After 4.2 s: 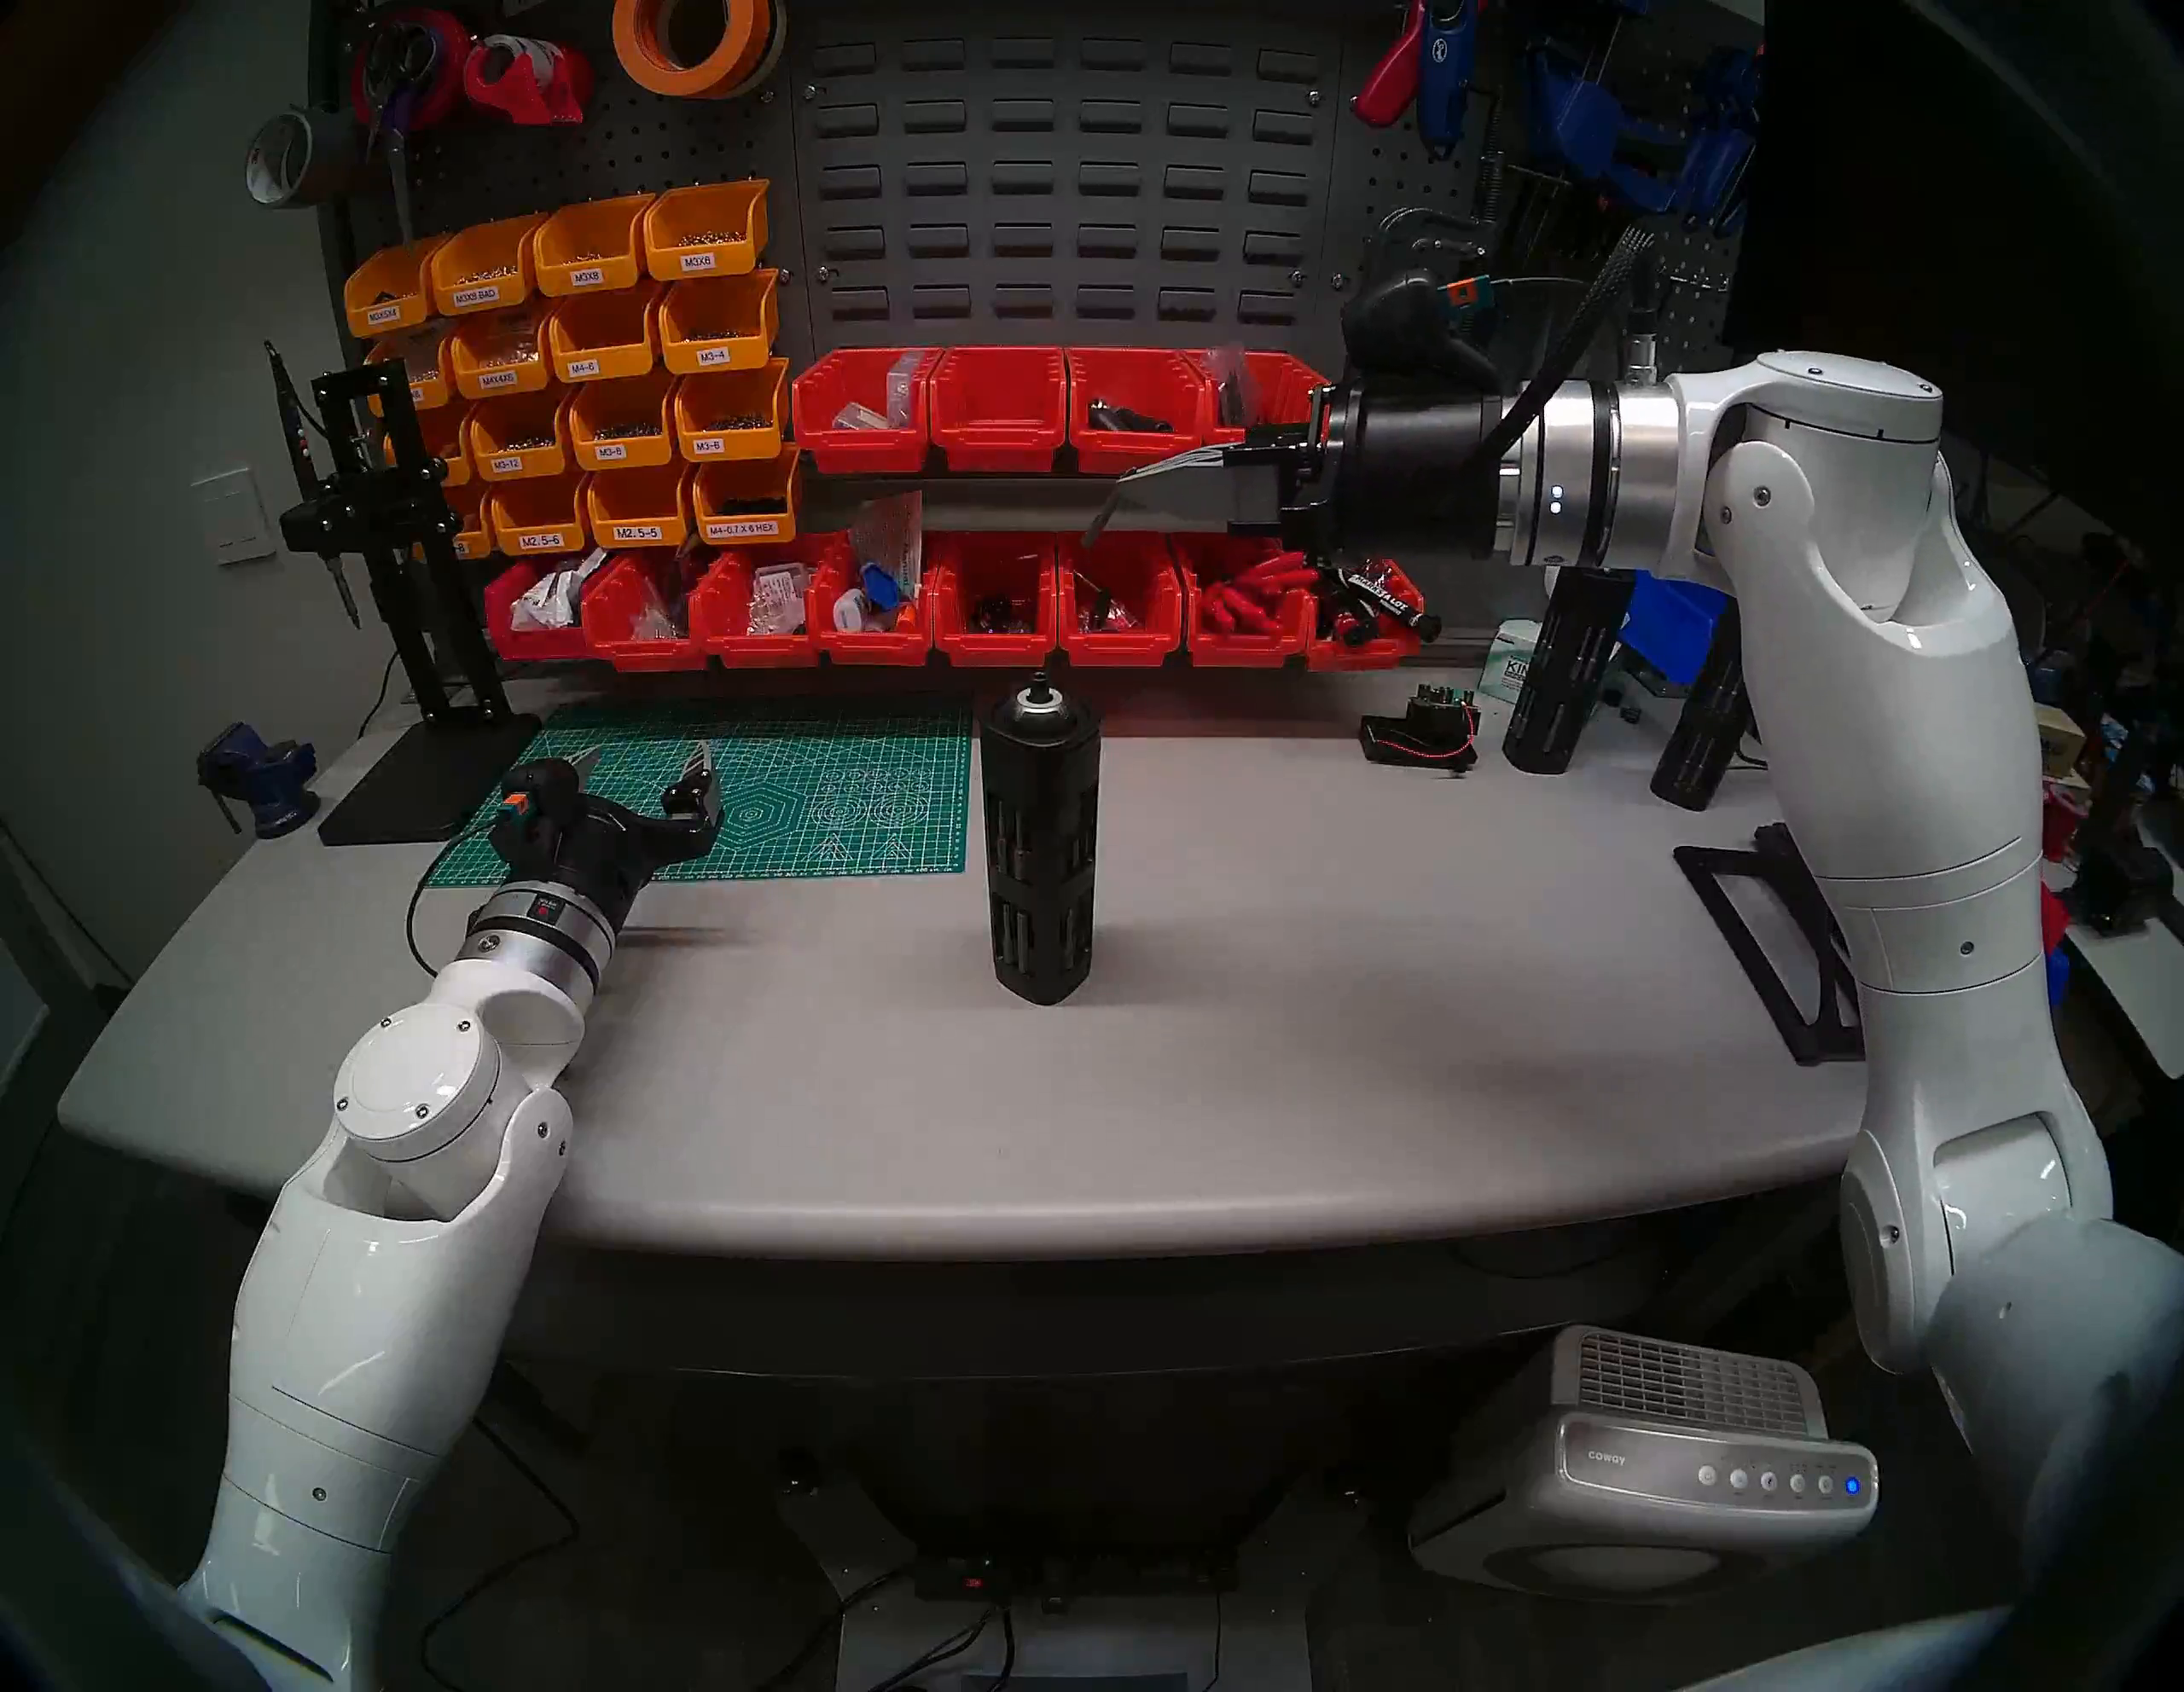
small dark screwdriver bit: (1106, 508) (1090, 525) (1074, 542) (1065, 570) (1073, 618) (1066, 628) stops
robot's right gripper: (1208, 487)/(1207, 488) (1172, 468)/(1171, 469) (1158, 453)/(1157, 455) (1163, 505)/(1162, 506) (1164, 561)/(1163, 563) (1159, 545)/(1159, 547) (1141, 574)/(1141, 576) (1140, 567)/(1140, 569) (1141, 550)/(1141, 552) (1143, 579)/(1144, 581) (1144, 558)/(1144, 560)

